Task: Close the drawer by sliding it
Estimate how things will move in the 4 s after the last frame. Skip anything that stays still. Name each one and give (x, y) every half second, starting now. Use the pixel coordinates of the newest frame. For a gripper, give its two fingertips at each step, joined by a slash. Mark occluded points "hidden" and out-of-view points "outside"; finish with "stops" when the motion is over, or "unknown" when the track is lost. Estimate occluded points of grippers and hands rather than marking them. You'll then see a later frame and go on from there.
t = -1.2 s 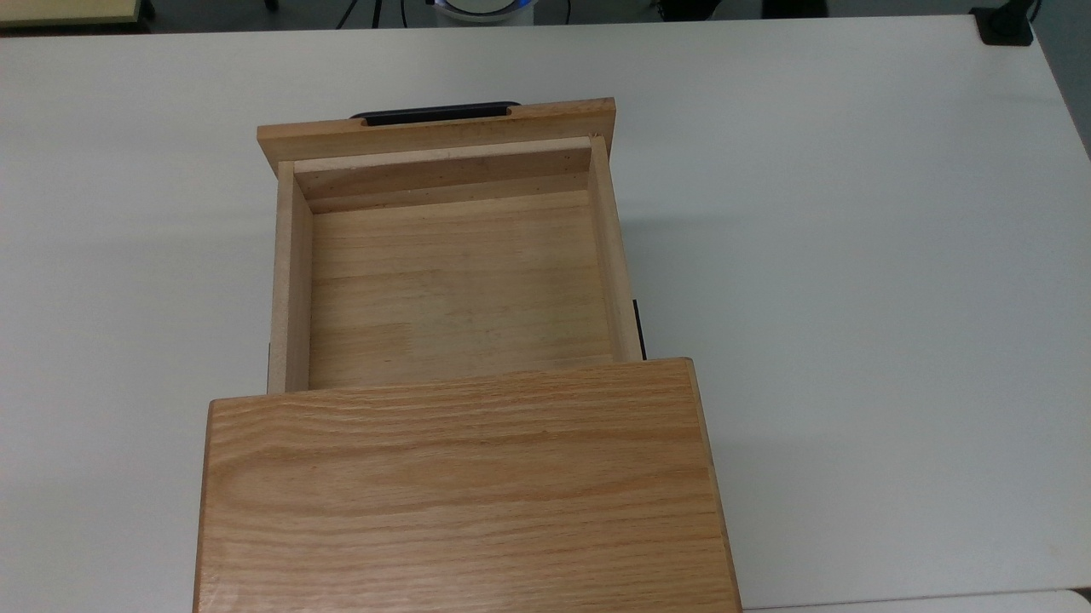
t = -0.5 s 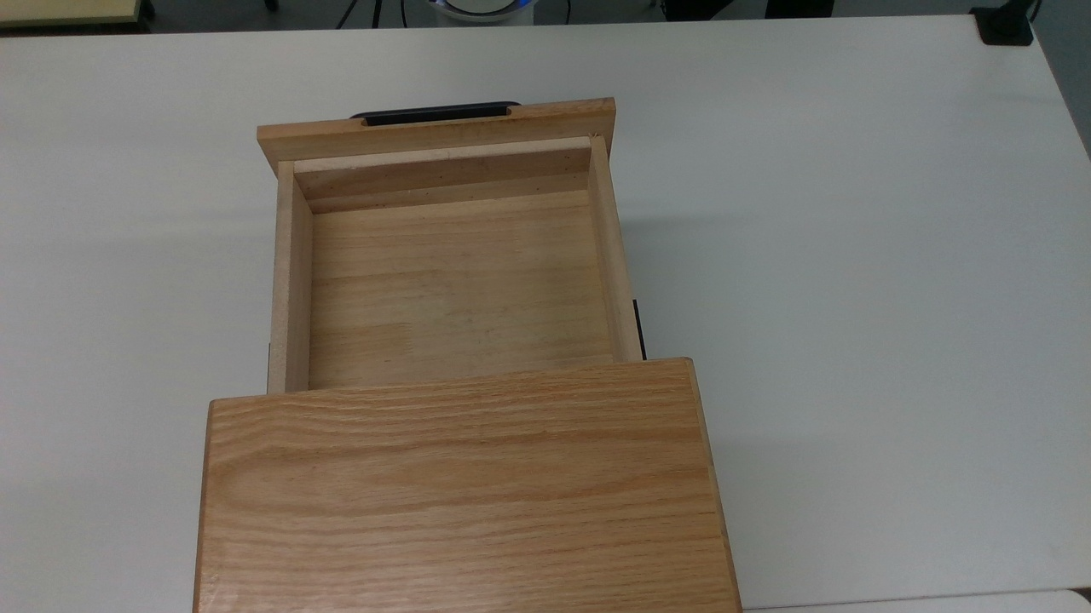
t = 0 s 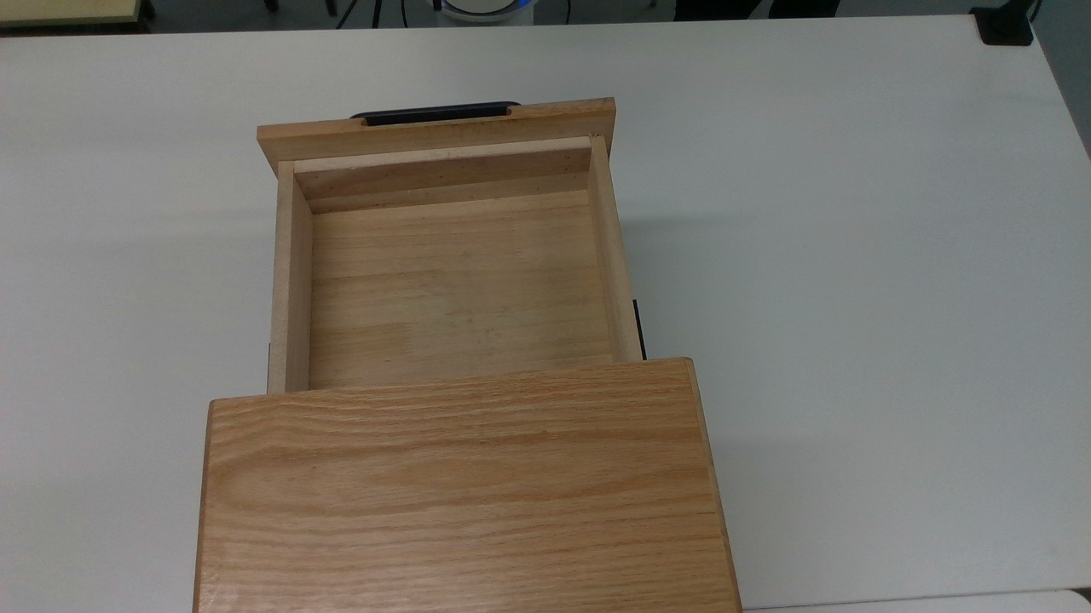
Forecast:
wooden drawer with black handle: (450, 261) (450, 268) (453, 322) (460, 440) (466, 528) (469, 555) stops
gripper: (340, 13)/(434, 7) (406, 102)/(440, 99) (444, 168)/(445, 169) (416, 282)/(417, 283) (409, 355)/(409, 356) (403, 370)/(404, 372) (379, 227)/(384, 231) outside/(444, 27) (389, 10)/(485, 30)

